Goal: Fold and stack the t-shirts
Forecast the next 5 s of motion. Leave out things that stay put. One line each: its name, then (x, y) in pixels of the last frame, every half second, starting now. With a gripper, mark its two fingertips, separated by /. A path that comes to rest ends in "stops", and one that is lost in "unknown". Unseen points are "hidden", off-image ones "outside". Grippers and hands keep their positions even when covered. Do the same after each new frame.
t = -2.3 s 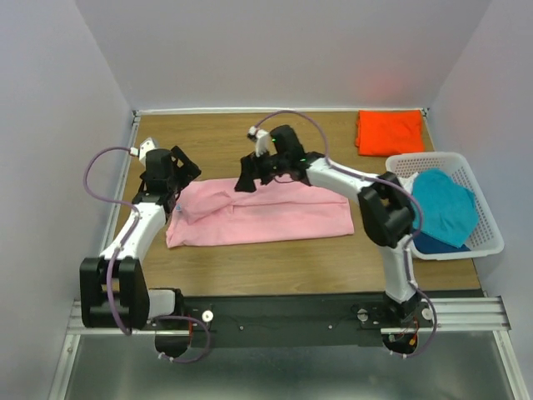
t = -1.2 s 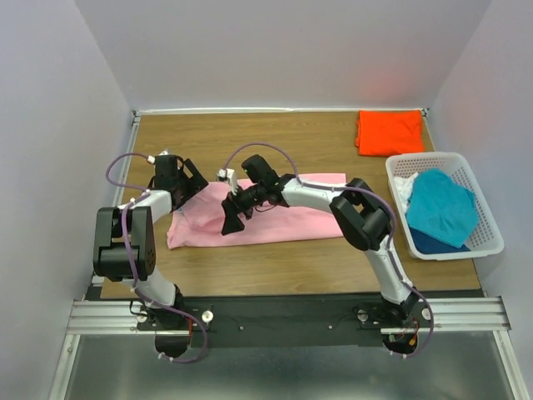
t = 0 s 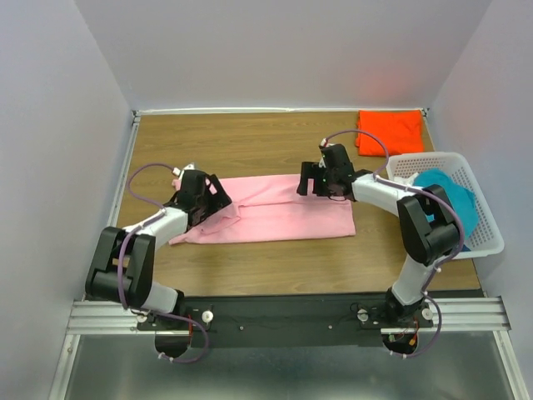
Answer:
pink t-shirt: (262, 209) (277, 200) (274, 213) (274, 213) (275, 212) (277, 209) (280, 201) stops
robot's left gripper: (209, 211)/(230, 199) (229, 164)/(249, 154) (261, 148)/(282, 143) (250, 132)/(273, 128) (217, 186)/(240, 179) (217, 201)/(239, 193) (222, 221)/(243, 215) (234, 250)/(255, 244) (243, 268)/(252, 264) (246, 268)/(246, 268) (246, 267)/(246, 267)
robot's right gripper: (298, 191)/(321, 192) (301, 217)/(324, 220) (266, 278)/(286, 266) (275, 218)/(299, 213) (263, 168)/(286, 162) (263, 164)/(285, 156) (279, 156)/(301, 150) (278, 154)/(301, 148) (287, 156)/(312, 154) (297, 198)/(323, 196) (290, 277)/(313, 267)

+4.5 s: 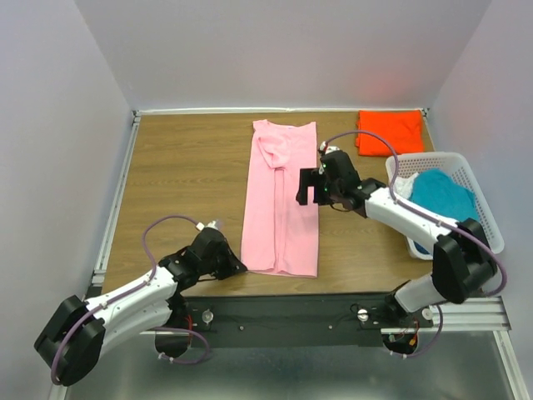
pink t-shirt: (281, 201) (281, 201) (281, 201) (281, 200) (282, 195) (282, 178) (282, 171) (281, 166) (280, 163) stops
robot's left gripper: (246, 268)/(246, 268) (246, 267)/(246, 267) (246, 268)/(246, 268) (245, 269)/(245, 269) (254, 248)/(254, 248) (259, 204)/(259, 204) (256, 173)/(256, 173) (256, 157)/(256, 157) (254, 153)/(254, 153) (252, 154)/(252, 154) (241, 148)/(263, 143)
robot's right gripper: (297, 198)/(323, 196) (290, 277)/(313, 267) (302, 282)/(324, 273) (310, 276)/(313, 275) (308, 253)/(308, 253) (312, 210)/(312, 210) (313, 182)/(313, 182) (313, 172)/(313, 172) (309, 166)/(309, 166) (307, 165)/(307, 165) (298, 158)/(312, 157)

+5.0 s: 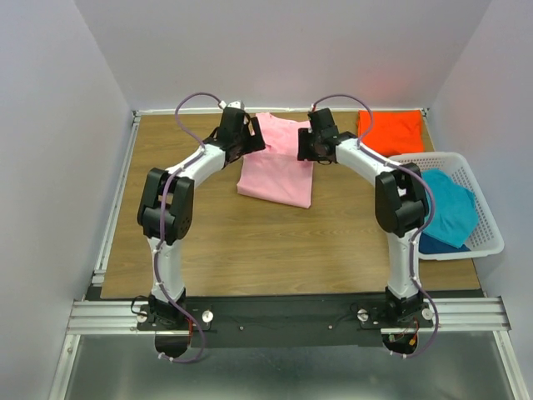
pink t-shirt: (279, 162) (279, 162) (280, 160) (280, 164) (281, 164) (280, 164) (281, 163) (281, 162) (281, 162) (279, 173) (275, 196)
robot's left gripper: (241, 148)/(263, 143) (251, 172)/(271, 168) (249, 189)/(269, 185) (247, 202)/(268, 198) (229, 203)/(252, 197) (231, 208)/(245, 202) (243, 203)/(243, 203) (246, 202)/(246, 202) (246, 202)/(246, 202) (241, 209)/(241, 209) (228, 207)/(228, 207)
robot's right gripper: (298, 158)/(312, 157) (283, 165)/(304, 166) (281, 159)/(303, 160) (285, 160)/(307, 161) (305, 172)/(328, 175) (310, 198)/(332, 204) (311, 204)/(327, 209) (311, 206)/(317, 208) (312, 203)/(316, 205) (314, 211)/(314, 211) (312, 223)/(312, 223)

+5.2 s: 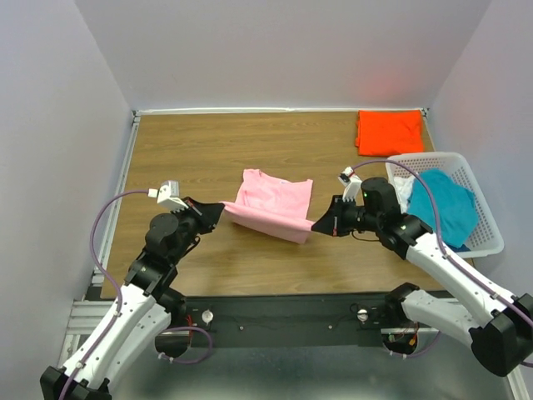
pink t-shirt: (272, 207) (270, 206) (269, 202) (268, 194) (267, 184) (266, 174) (264, 172) (265, 170) (269, 181) (272, 217) (272, 225)
robot's left gripper: (222, 203)/(222, 203) (221, 197)/(221, 197) (222, 182)/(222, 182) (225, 169)/(225, 169) (233, 152)/(233, 152) (236, 148)/(236, 148) (228, 138)/(244, 131) (242, 149)/(257, 144) (238, 160)/(253, 154) (236, 203)/(253, 198) (247, 229)/(264, 225)
robot's right gripper: (313, 227)/(313, 227) (314, 219)/(314, 219) (314, 200)/(314, 200) (312, 187)/(312, 187) (310, 173)/(310, 173) (302, 164)/(309, 166) (290, 151)/(311, 154) (273, 159)/(292, 162) (275, 163)/(294, 163) (288, 212)/(310, 209) (279, 242)/(295, 237)

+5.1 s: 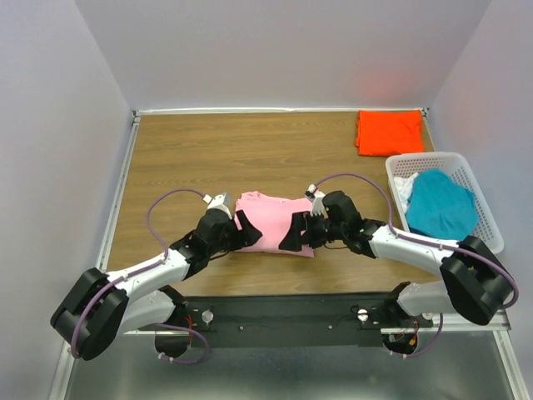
pink t-shirt: (272, 225) (273, 226) (271, 226) (270, 226) (270, 226) (268, 224) (281, 202) (311, 158) (342, 131) (363, 120) (371, 112)
robot's left gripper: (244, 236)/(261, 233) (243, 240)/(259, 235) (227, 228)/(249, 219) (209, 219)/(232, 207) (198, 219)/(221, 206) (198, 219)/(221, 207) (196, 220)/(218, 208) (193, 219)/(216, 207) (189, 222)/(212, 208) (186, 214)/(209, 200) (187, 211)/(210, 197)
robot's right gripper: (280, 245)/(297, 241) (285, 245)/(305, 245) (302, 229)/(324, 230) (301, 228)/(325, 229) (298, 232)/(316, 233) (298, 226)/(304, 226) (304, 193)/(304, 193) (343, 138)/(343, 138) (361, 114)/(361, 114) (379, 99)/(379, 99) (384, 96)/(384, 96)

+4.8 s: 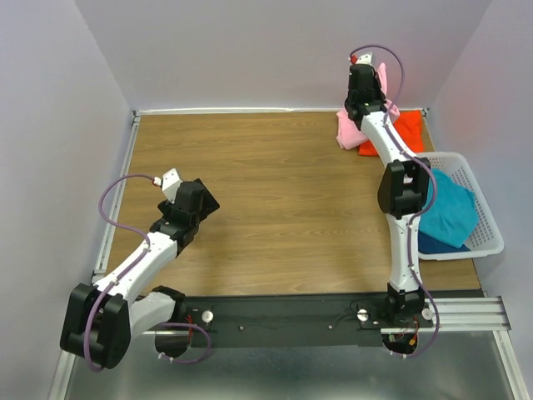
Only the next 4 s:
pink t-shirt: (368, 115) (374, 107) (383, 106) (391, 119) (396, 128) stops
robot's left gripper: (187, 213)/(210, 199) (187, 209)/(209, 194) (185, 207)/(208, 192) (186, 209)/(208, 194) (186, 209)/(209, 194) (186, 207)/(209, 193) (188, 198)/(210, 183) (190, 201)/(213, 187) (188, 204)/(210, 190)
robot's right gripper: (383, 97)/(383, 97) (389, 89)/(389, 89) (397, 89)/(397, 89) (415, 100)/(415, 100) (418, 116)/(424, 116) (405, 117)/(431, 119) (382, 106)/(411, 113) (360, 180)/(388, 188) (363, 189)/(387, 200)

